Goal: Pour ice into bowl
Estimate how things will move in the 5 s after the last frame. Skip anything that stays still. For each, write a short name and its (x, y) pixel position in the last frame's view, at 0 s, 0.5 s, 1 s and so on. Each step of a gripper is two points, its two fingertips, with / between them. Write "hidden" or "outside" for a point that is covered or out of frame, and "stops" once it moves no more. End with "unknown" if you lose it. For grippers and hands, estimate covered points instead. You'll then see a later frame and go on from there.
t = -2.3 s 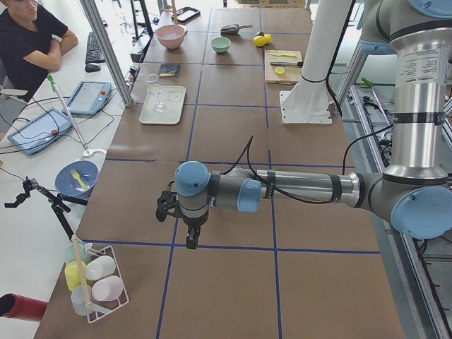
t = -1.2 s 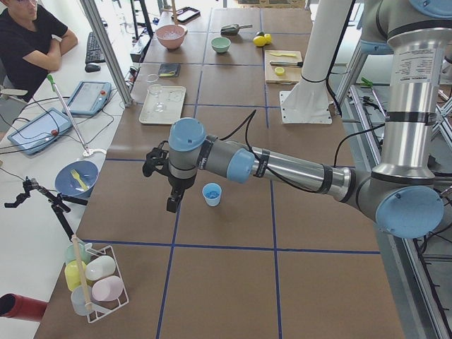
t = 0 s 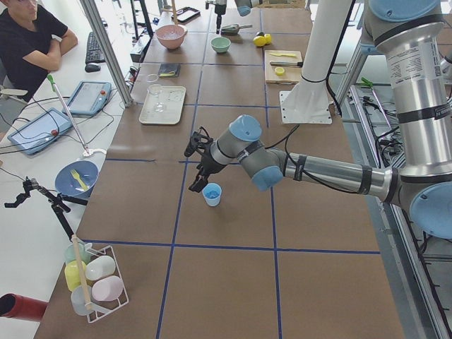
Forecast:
green bowl: (221, 45) (221, 45) (222, 46) (222, 46) (216, 48) (209, 51) (206, 55) (208, 62) (211, 69) (213, 72) (213, 73)
robot's left gripper: (191, 189)/(198, 170) (191, 188)/(198, 170) (191, 188)/(198, 170) (191, 189)/(198, 171) (199, 191)/(205, 173) (218, 194)/(221, 176) (226, 201)/(227, 183) (223, 204)/(223, 186) (214, 205)/(214, 187) (211, 203)/(211, 186) (211, 206)/(211, 189)
robot's right gripper: (218, 35)/(218, 30) (220, 43)/(220, 39) (221, 44)/(221, 41) (221, 44)/(221, 44) (219, 43)/(219, 43) (210, 43)/(211, 43) (209, 54)/(209, 53) (212, 62)/(212, 62) (215, 68)/(215, 68) stops

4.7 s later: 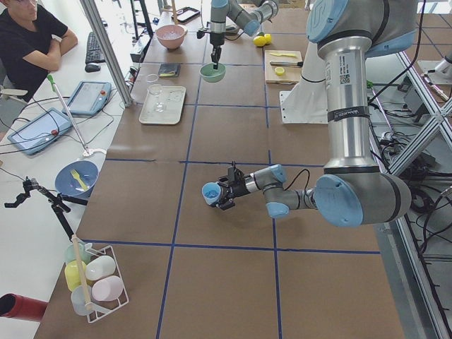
light blue cup: (211, 194) (211, 193) (206, 183) (203, 175) (202, 171) (202, 159) (207, 146) (212, 133) (217, 121) (217, 116) (217, 111)
green bowl: (213, 73) (214, 74) (218, 83) (222, 104) (224, 118) stops
robot's left gripper: (211, 205)/(211, 188) (210, 204)/(210, 189) (201, 191)/(203, 178) (198, 182)/(200, 170) (197, 180)/(201, 170) (196, 166)/(201, 158) (199, 147)/(203, 143) (209, 133)/(212, 133) (212, 122)/(216, 126) (212, 114)/(215, 122) (212, 107)/(214, 119)
robot's right gripper: (216, 69)/(216, 69) (217, 70)/(217, 70) (222, 79)/(222, 79) (226, 101)/(226, 100) (224, 113)/(224, 111) (222, 113)/(223, 105) (219, 94)/(221, 87) (219, 84)/(220, 77) stops

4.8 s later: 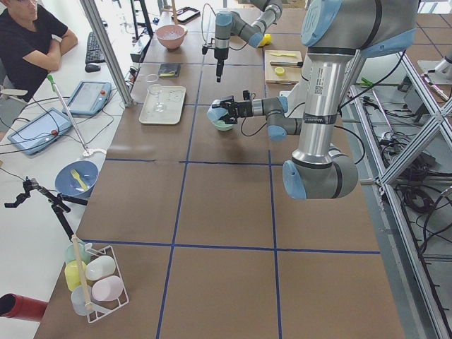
light blue cup: (217, 112) (217, 111) (217, 111) (218, 110) (218, 108) (218, 118) (216, 129) (212, 141) (210, 150) (209, 156) (209, 164)
robot's left gripper: (212, 108)/(214, 119) (212, 106)/(213, 120) (212, 106)/(213, 119) (212, 101)/(214, 115) (213, 102)/(215, 114) (213, 113)/(217, 123) (209, 126)/(215, 135) (205, 144)/(212, 149) (203, 154)/(210, 154) (203, 165)/(209, 161) (204, 176)/(208, 169)
robot's right gripper: (219, 82)/(221, 76) (219, 82)/(220, 76) (219, 82)/(220, 76) (219, 82)/(220, 76) (219, 82)/(221, 76) (219, 82)/(220, 76) (220, 86)/(222, 80) (221, 100)/(223, 93) (223, 113)/(225, 105) (225, 117)/(226, 111) (225, 116)/(225, 115)

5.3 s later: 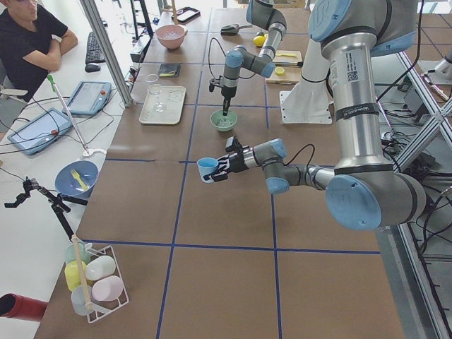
light blue cup: (208, 169) (208, 178) (208, 186) (209, 191) stops
green bowl: (224, 120) (220, 105) (218, 88) (219, 67) (221, 60) (224, 57) (228, 54) (231, 50) (231, 47) stops
robot's left gripper: (204, 178)/(207, 169) (205, 186)/(206, 175) (206, 196)/(205, 184) (208, 200)/(206, 188) (210, 200)/(208, 187) (211, 200)/(209, 183) (212, 191)/(211, 173) (206, 179)/(207, 163) (204, 176)/(205, 160) (205, 176)/(206, 160) (206, 177)/(209, 161)
robot's right gripper: (225, 115)/(225, 115) (222, 106)/(223, 106) (219, 81)/(219, 81) (220, 62)/(220, 61) (221, 56)/(221, 56) (222, 54)/(222, 54) (226, 51)/(226, 50) (230, 46)/(230, 46) (231, 42)/(230, 42) (231, 40)/(230, 37) (230, 30)/(228, 24)

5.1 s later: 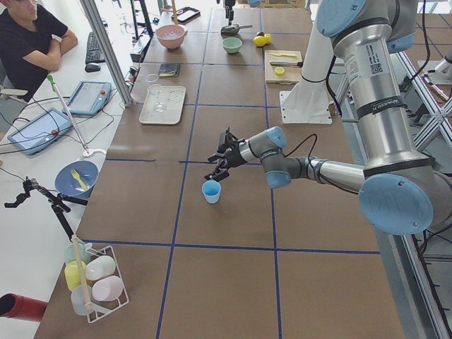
robot's left gripper: (205, 178)/(209, 162) (201, 186)/(209, 170) (196, 202)/(208, 185) (193, 227)/(205, 206) (201, 244)/(210, 220) (199, 242)/(207, 218) (195, 240)/(201, 215) stops
robot's right gripper: (230, 25)/(227, 19) (231, 10)/(228, 4) (232, 6)/outside (231, 5)/outside (232, 5)/(230, 1) (231, 5)/(230, 2) stops

